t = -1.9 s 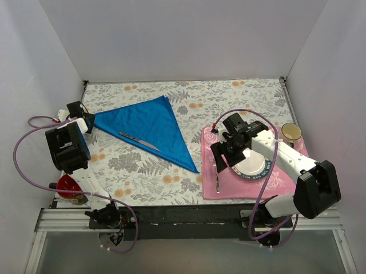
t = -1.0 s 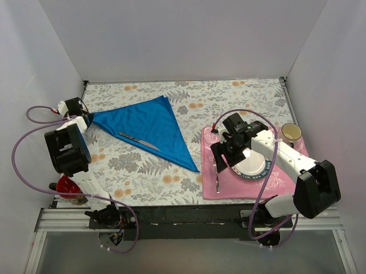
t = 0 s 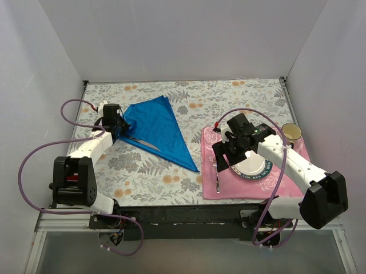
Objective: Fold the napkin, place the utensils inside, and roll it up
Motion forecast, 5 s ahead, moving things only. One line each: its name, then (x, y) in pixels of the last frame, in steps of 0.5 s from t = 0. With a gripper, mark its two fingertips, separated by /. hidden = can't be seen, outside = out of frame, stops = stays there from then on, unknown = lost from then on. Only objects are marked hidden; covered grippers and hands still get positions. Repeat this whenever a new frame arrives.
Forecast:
robot's left gripper: (124, 127)/(125, 126) (128, 129)/(130, 127) (123, 123)/(134, 113) (148, 134)/(163, 132) (151, 135)/(159, 136) (151, 136)/(157, 137) (150, 137)/(152, 137) (149, 136)/(151, 137) (152, 136)/(165, 138) (196, 168)/(205, 173) (197, 167)/(202, 171)
robot's right gripper: (218, 170)/(229, 165) (218, 171)/(229, 165) (218, 171)/(229, 165) (217, 171)/(228, 165) (217, 171)/(228, 166) (217, 171)/(228, 166) (217, 171)/(228, 166) (217, 171)/(228, 166) (217, 171)/(228, 166) (234, 150)/(248, 148) (234, 154)/(249, 153)

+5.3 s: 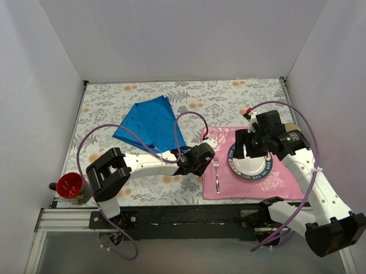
robot's left gripper: (196, 165)/(202, 168) (194, 166)/(201, 171) (195, 169)/(196, 170) (172, 128)/(174, 128) (140, 125)/(141, 124) (132, 128)/(133, 127) (126, 132)/(127, 131) (125, 137)/(126, 136) (122, 136)/(123, 135) (115, 129)/(121, 123) (135, 134)/(137, 132)
robot's right gripper: (234, 156)/(247, 154) (233, 156)/(246, 154) (232, 156)/(245, 154) (228, 156)/(240, 154) (225, 155)/(237, 153) (225, 157)/(237, 155) (225, 157)/(237, 155) (225, 159)/(237, 157) (225, 160)/(237, 158) (210, 155)/(222, 152) (173, 129)/(178, 128)

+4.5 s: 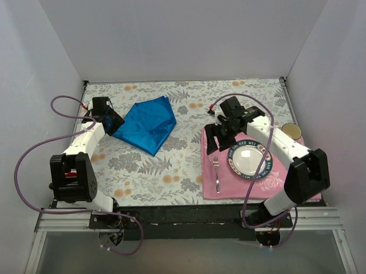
robot's left gripper: (116, 129)/(122, 123) (135, 134)/(137, 131) (124, 138)/(128, 131) (127, 143)/(131, 134) (127, 144)/(130, 136) (126, 146)/(129, 138) (126, 143)/(129, 136) (125, 144)/(129, 136) (119, 147)/(125, 137) (121, 148)/(127, 136) (127, 144)/(132, 134)
robot's right gripper: (207, 153)/(219, 151) (171, 128)/(176, 127) (150, 136)/(157, 132) (148, 142)/(157, 131) (144, 148)/(152, 136) (142, 148)/(150, 137) (141, 150)/(149, 139) (140, 154)/(146, 144) (141, 150)/(146, 143) (142, 146)/(144, 144) (141, 148)/(143, 147)

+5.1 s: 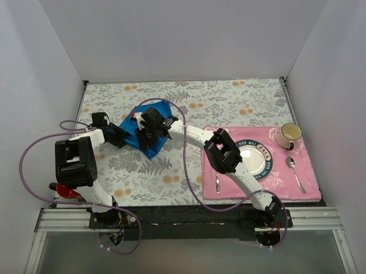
robot's left gripper: (128, 141)/(130, 136) (129, 141)/(130, 140) (130, 143)/(131, 142) (130, 145)/(131, 144) (125, 147)/(131, 138) (121, 142)/(128, 131) (135, 142)/(136, 139) (138, 139)/(138, 137) (136, 137)/(136, 136) stops
robot's right gripper: (141, 150)/(143, 148) (139, 156)/(147, 145) (137, 158)/(142, 146) (139, 148)/(140, 147) (139, 147)/(139, 147) (142, 144)/(142, 144) (143, 144)/(143, 144) (143, 144)/(143, 144) (143, 144)/(144, 144) (146, 141)/(155, 138) (144, 145)/(152, 133)

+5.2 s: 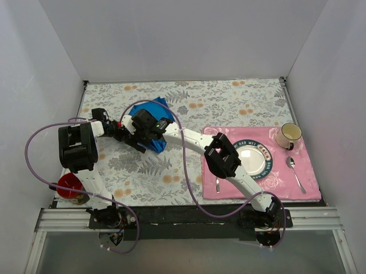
blue cloth napkin: (149, 124) (149, 124) (149, 124) (148, 127) (150, 131) (153, 134) (154, 136) stops
robot's left gripper: (136, 135)/(136, 135) (136, 135)/(136, 135) (135, 135)/(135, 134) (126, 134)/(130, 128) (128, 150)/(133, 139) (140, 150)/(143, 141) (140, 149)/(141, 146) (140, 150)/(142, 147) (140, 151)/(142, 148) (137, 150)/(141, 145) (132, 148)/(141, 137)
robot's right gripper: (138, 148)/(144, 135) (141, 146)/(146, 133) (140, 143)/(142, 139) (140, 142)/(140, 142) (143, 147)/(143, 147) (143, 149)/(143, 149) (143, 148)/(144, 148) (141, 154)/(147, 149) (144, 154)/(147, 150) (146, 151)/(146, 151) (149, 152)/(149, 152)

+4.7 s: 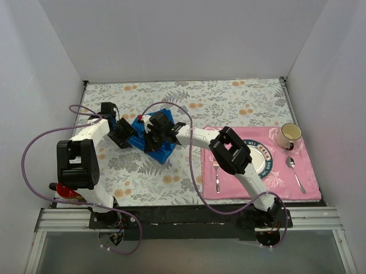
blue cloth napkin: (154, 136) (157, 137) (160, 138) (160, 139) (160, 142) (160, 144) (160, 144) (159, 145) (157, 145) (159, 144) (160, 145)
robot's left gripper: (131, 146)/(138, 138) (139, 150)/(145, 141) (139, 152)/(145, 140) (146, 149)/(148, 146) (146, 149)/(147, 147) (146, 154)/(148, 152) (147, 156)/(149, 154) (142, 154)/(152, 145) (131, 146)/(142, 133) (148, 153)/(150, 149) (151, 150)/(152, 148)
robot's right gripper: (146, 151)/(146, 151) (150, 152)/(150, 152) (150, 152)/(150, 152) (151, 153)/(151, 153) (150, 155)/(154, 153) (152, 161)/(158, 151) (152, 163)/(157, 156) (152, 160)/(154, 158) stops

